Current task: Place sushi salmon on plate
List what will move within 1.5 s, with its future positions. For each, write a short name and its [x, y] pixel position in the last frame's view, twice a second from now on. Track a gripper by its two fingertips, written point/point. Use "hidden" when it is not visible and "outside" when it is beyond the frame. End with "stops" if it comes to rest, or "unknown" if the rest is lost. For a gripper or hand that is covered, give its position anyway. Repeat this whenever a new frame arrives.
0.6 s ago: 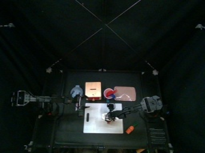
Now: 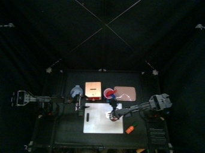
salmon sushi: [113, 119] [124, 110] [128, 100] [127, 96]
right gripper: [113, 121]/[112, 117] [123, 111]/[123, 107] [127, 101]/[128, 97] [126, 97]/[127, 94]

